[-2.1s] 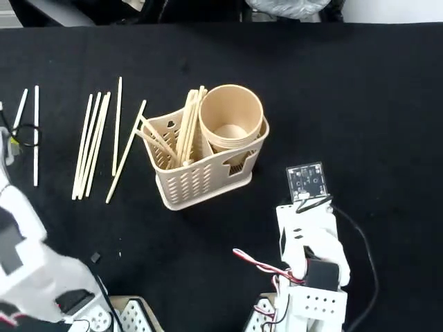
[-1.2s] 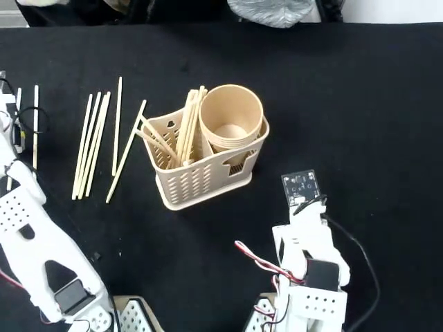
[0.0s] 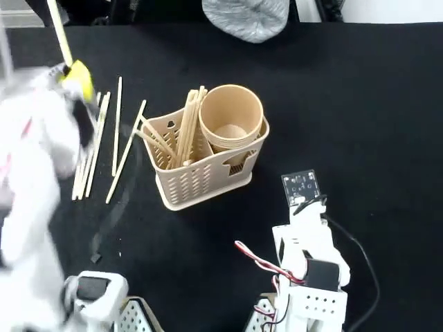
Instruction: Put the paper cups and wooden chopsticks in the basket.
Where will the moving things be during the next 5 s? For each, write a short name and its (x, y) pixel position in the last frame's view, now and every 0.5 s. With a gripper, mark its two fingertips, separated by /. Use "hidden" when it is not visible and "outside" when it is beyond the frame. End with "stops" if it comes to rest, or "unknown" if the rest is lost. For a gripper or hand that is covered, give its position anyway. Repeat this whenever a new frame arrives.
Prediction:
wooden chopstick: (64, 47) (138, 72) (157, 95) (176, 118) (191, 137) stops
wooden chopstick: (93, 147) (93, 147) (93, 147) (93, 147) (93, 147) (93, 147) (93, 147) (93, 147) (93, 147) (94, 144) (96, 129)
left gripper: (66, 65)/(77, 61) (145, 95)/(156, 95) (115, 108)/(133, 104) (85, 121)/(109, 114) (59, 136)/(88, 127) (50, 156)/(72, 154) (71, 169)/(89, 168) (75, 173)/(92, 172) (76, 172)/(91, 172) (83, 167)/(92, 167) (87, 158)/(95, 158)

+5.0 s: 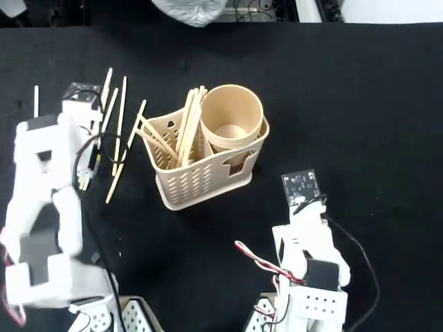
wooden chopstick: (96, 129) (42, 87) (43, 78) (144, 68) (155, 76) (176, 82) (176, 83) (175, 84) (188, 116) (195, 131) (195, 131)
left gripper: (87, 158)/(95, 158) (50, 138)/(58, 134) (74, 101)/(87, 96) (153, 91)/(165, 91) (162, 103)/(174, 103) (176, 119)/(187, 120) (177, 120)/(187, 121) (178, 121)/(188, 122) (174, 122)/(187, 124) (150, 118)/(166, 120) (115, 112)/(132, 111)

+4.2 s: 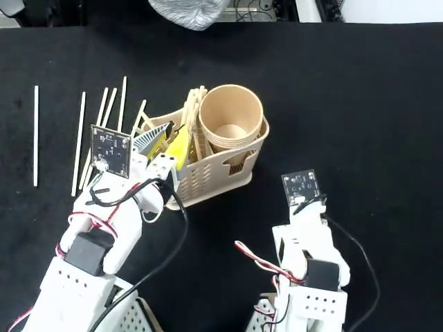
left gripper: (172, 122)/(186, 124) (136, 116)/(153, 116) (101, 109)/(119, 108) (65, 102)/(85, 100) (34, 115)/(52, 111) (29, 128)/(47, 123) (31, 133)/(49, 129) (34, 136)/(51, 133) (37, 139)/(54, 136) (40, 130)/(57, 127) (36, 127)/(52, 124)

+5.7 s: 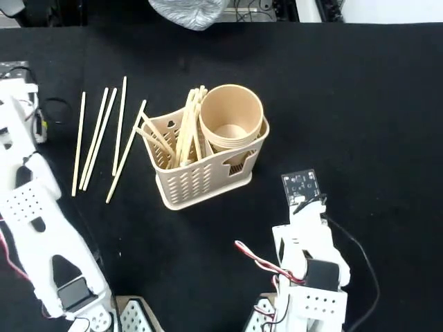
wooden chopstick: (36, 136) (30, 137) hidden (63, 89) (98, 68) (145, 66) (170, 77) (173, 87) (178, 95) (183, 101) (186, 103)
left gripper: (28, 127)/(42, 124) (28, 133)/(35, 131) (40, 109)/(48, 108) (60, 97)/(69, 95) (95, 71)/(107, 69) (142, 66)/(154, 65) (167, 78)/(178, 79) (171, 92)/(181, 93) (175, 102)/(184, 103) (181, 110)/(189, 111) (183, 113)/(192, 114)

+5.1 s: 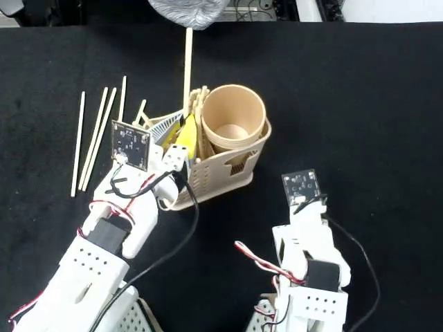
wooden chopstick: (186, 103) (186, 103) (186, 103) (186, 103) (186, 103) (188, 104) (189, 104) (189, 104) (189, 104) (190, 112) (179, 130)
left gripper: (183, 113)/(192, 114) (183, 113)/(192, 114) (183, 113)/(192, 114) (183, 113)/(192, 114) (183, 113)/(192, 114) (184, 115)/(193, 116) (185, 117)/(194, 118) (185, 117)/(194, 118) (185, 117)/(194, 118) (186, 120)/(199, 122) (161, 109)/(176, 111)

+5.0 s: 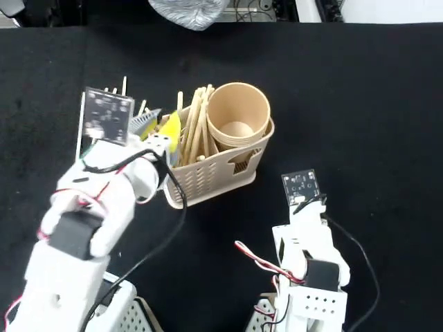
wooden chopstick: (100, 139) (100, 139) (100, 139) (100, 139) (100, 139) (98, 138) (99, 126) (103, 112) (112, 100) (121, 88) (151, 83)
wooden chopstick: (93, 138) (93, 138) (93, 138) (93, 138) (93, 138) (94, 138) (96, 133) (98, 130) (99, 137) (101, 144) (101, 147)
left gripper: (161, 109)/(176, 111) (50, 101)/(68, 96) (67, 110)/(86, 107) (85, 119)/(104, 119) (93, 116)/(109, 117) (99, 114)/(108, 115) (100, 101)/(108, 102) (101, 88)/(110, 89) (109, 87)/(119, 89) (117, 86)/(128, 88) (146, 85)/(156, 87)

